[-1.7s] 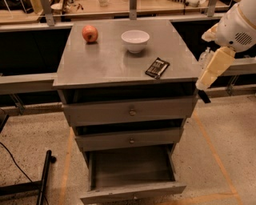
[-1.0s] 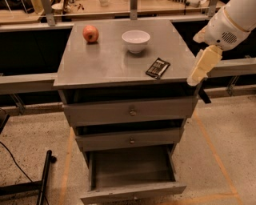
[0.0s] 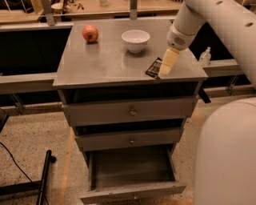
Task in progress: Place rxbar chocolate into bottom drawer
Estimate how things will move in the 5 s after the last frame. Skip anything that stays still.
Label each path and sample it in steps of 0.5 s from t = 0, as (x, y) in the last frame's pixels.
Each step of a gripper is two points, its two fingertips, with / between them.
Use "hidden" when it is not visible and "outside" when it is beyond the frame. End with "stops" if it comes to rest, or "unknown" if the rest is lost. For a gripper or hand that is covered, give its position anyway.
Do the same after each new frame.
robot gripper with yellow fingers: (162, 76)/(168, 47) (158, 78)/(164, 51) (154, 79)/(159, 56) (153, 79)/(158, 60) (153, 78)/(157, 64) (153, 78)/(156, 66) (153, 78)/(156, 66) (153, 78)/(156, 66) (153, 78)/(156, 66) (153, 76)/(157, 64) (156, 73)/(158, 59)

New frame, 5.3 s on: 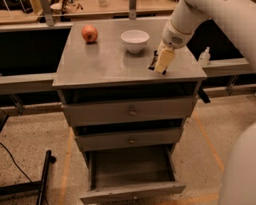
black rxbar chocolate bar: (159, 63) (157, 73) (155, 84) (158, 97) (160, 109) (161, 113) (161, 121) (156, 137) (151, 145) (147, 149) (142, 153)
robot gripper with yellow fingers: (158, 71)/(159, 56) (157, 83)/(156, 67) (155, 96)/(154, 79) (158, 108)/(156, 90) (161, 121)/(158, 102) (161, 125)/(158, 106) (161, 133)/(158, 114) (156, 148)/(154, 130) (151, 156)/(149, 138) (145, 159)/(145, 142) (138, 162)/(140, 146)

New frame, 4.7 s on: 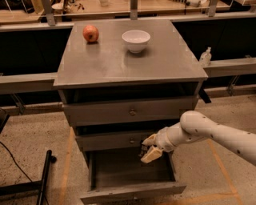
black rxbar chocolate bar: (146, 150) (140, 154) (137, 160) (135, 164) (134, 166) (134, 165) (135, 164) (136, 167) stops
robot gripper with yellow fingers: (143, 161)/(143, 143) (136, 163)/(139, 147) (133, 168)/(136, 154) (131, 173)/(135, 160) (128, 173)/(134, 162) (129, 171)/(135, 160) (130, 169)/(136, 159) (133, 171)/(145, 150) (138, 169)/(152, 145) (141, 170)/(154, 146) (145, 170)/(156, 146)

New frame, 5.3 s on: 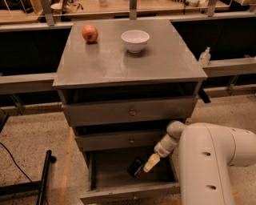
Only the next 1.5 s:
robot gripper with yellow fingers: (145, 170)/(156, 146) (146, 171)/(157, 148) (150, 176)/(161, 154) (154, 180)/(164, 159)

